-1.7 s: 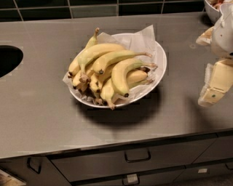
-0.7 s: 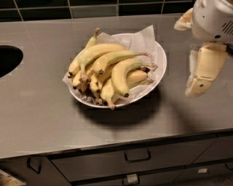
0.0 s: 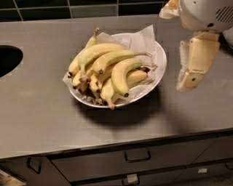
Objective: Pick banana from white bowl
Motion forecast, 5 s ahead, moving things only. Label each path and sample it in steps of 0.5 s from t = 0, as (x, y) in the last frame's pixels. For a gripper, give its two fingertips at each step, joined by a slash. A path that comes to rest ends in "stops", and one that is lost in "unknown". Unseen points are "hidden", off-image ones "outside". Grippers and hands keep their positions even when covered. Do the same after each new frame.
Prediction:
robot gripper: (160, 16)/(179, 90) (144, 18)/(170, 87) (129, 23)/(160, 84) (115, 21)/(145, 77) (103, 20)/(134, 75) (94, 23)/(124, 75) (90, 33)/(115, 74) (93, 38)/(112, 68) (95, 39)/(110, 63) (93, 42)/(106, 62) (92, 45)/(103, 64)

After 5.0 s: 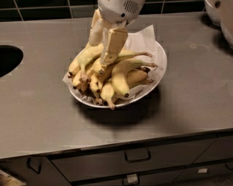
robot gripper: (92, 45)/(103, 64) (92, 47)/(103, 66) (92, 49)/(102, 67) (92, 50)/(102, 66) (94, 47)/(104, 63) (94, 44)/(106, 60) (94, 45)/(107, 61) (95, 48)/(108, 64) (96, 51)/(108, 66) (96, 54)/(108, 68) (97, 55)/(109, 68)

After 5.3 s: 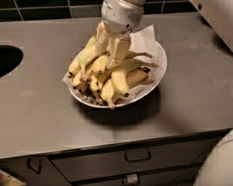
yellow banana: (116, 58) (116, 58) (117, 58) (117, 58) (117, 58) (117, 58) (116, 58) (116, 57) (116, 55) (116, 53) (108, 48)
robot gripper: (98, 56)/(109, 69) (98, 56)/(110, 69) (98, 56)/(110, 69) (98, 56)/(110, 69) (98, 56)/(110, 69) (98, 56)/(109, 68) (99, 56)/(108, 66) (99, 55)/(108, 65) (100, 50)/(108, 60) (99, 46)/(108, 55) (94, 37)/(102, 46)

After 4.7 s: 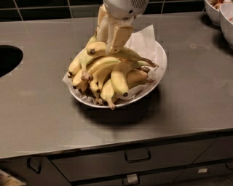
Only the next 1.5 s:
yellow banana: (116, 52) (104, 46) (96, 39) (92, 34)
robot gripper: (99, 44)/(108, 54) (92, 34)/(99, 42) (86, 25)/(92, 33) (82, 20)/(88, 28)

